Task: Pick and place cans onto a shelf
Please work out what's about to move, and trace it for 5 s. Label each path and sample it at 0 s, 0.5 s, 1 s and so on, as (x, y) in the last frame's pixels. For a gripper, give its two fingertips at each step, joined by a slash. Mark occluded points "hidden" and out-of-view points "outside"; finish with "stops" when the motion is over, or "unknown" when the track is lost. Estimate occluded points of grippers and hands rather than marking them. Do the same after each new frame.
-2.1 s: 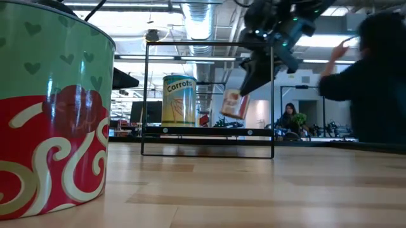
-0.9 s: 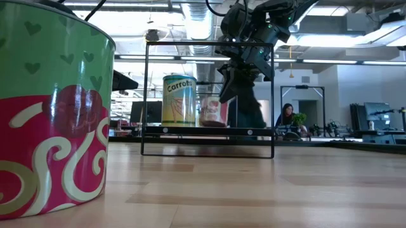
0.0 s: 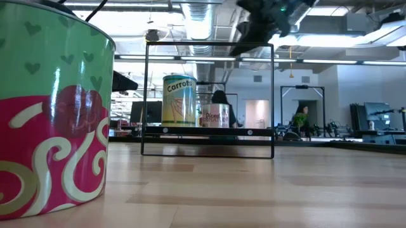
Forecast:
robot's left gripper: (138, 85)/(138, 85) (138, 86)/(138, 86) (140, 92)/(140, 92) (150, 80)/(150, 80) (153, 70)/(153, 70) (141, 60)/(141, 60) (123, 43)/(123, 43) (90, 30)/(90, 30) outside outside outside
robot's right gripper: (231, 56)/(231, 56) (265, 64)/(265, 64) (286, 69)/(286, 69) (287, 67)/(287, 67) (285, 68)/(285, 68) (284, 70)/(284, 70) (284, 71)/(284, 71) (281, 75)/(281, 75) stops

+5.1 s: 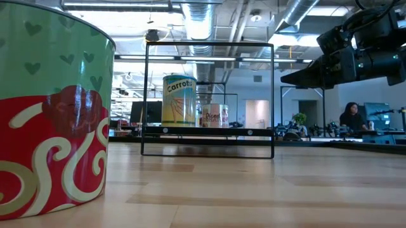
short yellow-orange can: hidden hidden hidden (203, 73) (213, 96) (216, 110) hidden hidden hidden (208, 120) (207, 122)
robot's left gripper: outside (61, 35)/(61, 35) (166, 42)/(166, 42) (206, 64)/(206, 64) (214, 93)/(214, 93) (215, 104)/(215, 104) (214, 107)/(214, 107) (214, 110)/(214, 110) (213, 110)/(213, 110) (212, 110)/(213, 110) (216, 82)/(217, 82)

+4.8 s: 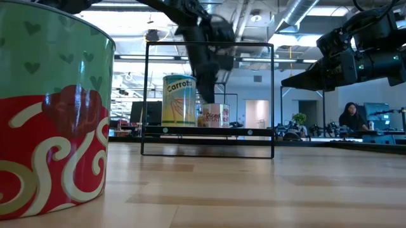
robot's left gripper: (212, 104)/(213, 104) (222, 65)/(222, 65) (196, 49)/(196, 49) (161, 72)/(161, 72) (159, 74)/(159, 74) (159, 75)/(159, 75) (159, 75)/(159, 75) (159, 76)/(159, 76) (147, 52)/(147, 52) outside outside
robot's right gripper: (282, 82)/(282, 82) (282, 82)/(282, 82) (277, 77)/(277, 77) (237, 89)/(237, 89) (211, 108)/(211, 108) (215, 114)/(215, 114) (217, 116)/(217, 116) (221, 94)/(221, 94) (254, 82)/(254, 82) (276, 74)/(276, 74) (285, 70)/(285, 70)

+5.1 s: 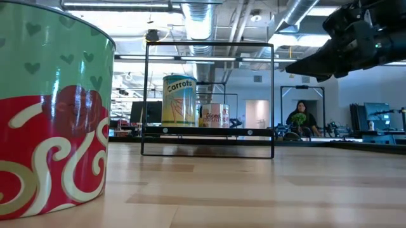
green and red soda can: (46, 109) (105, 76) (165, 43) (205, 41) (213, 80) (216, 106) (215, 115) (214, 117) stops
robot's left gripper: outside (68, 62)/(59, 59) outside (207, 16)/(207, 16) (217, 67)/(217, 67) (220, 92)/(220, 92) (219, 98)/(219, 98) (219, 98)/(219, 98) (219, 99)/(219, 99) (218, 102)/(218, 102) (217, 102)/(218, 102)
robot's right gripper: (287, 68)/(287, 68) (294, 66)/(294, 66) (294, 67)/(294, 67) (286, 72)/(286, 72) (280, 77)/(280, 77) stops

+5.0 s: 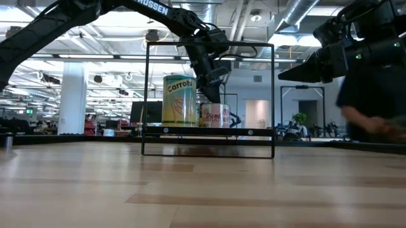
robot's left gripper: (217, 102)/(218, 102) (221, 88)/(223, 87) (248, 67)/(248, 67) (225, 44)/(225, 44) (174, 47)/(174, 47) (145, 53)/(145, 53) (141, 54)/(141, 54) (138, 72)/(138, 71) (142, 85)/(142, 85) stops
robot's right gripper: (279, 76)/(279, 76) (279, 76)/(279, 76) (279, 78)/(279, 78) (279, 74)/(279, 75) (279, 73)/(279, 73) (308, 74)/(308, 74) (336, 69)/(333, 72) (398, 35)/(397, 36) outside outside outside

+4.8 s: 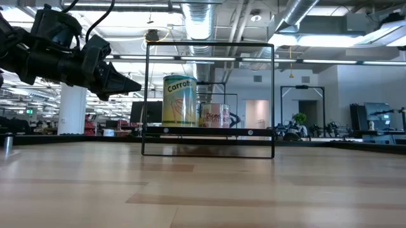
green oranges can: hidden hidden (398, 124) (398, 124) (397, 124) (377, 102) (307, 85) (244, 77) (233, 80) (221, 84) (219, 90)
robot's right gripper: outside outside outside outside outside (392, 66)/(392, 66) (311, 61)/(311, 61) (248, 53)/(248, 53) (228, 59)/(228, 59) (235, 62)/(234, 62) (234, 69)/(233, 69)

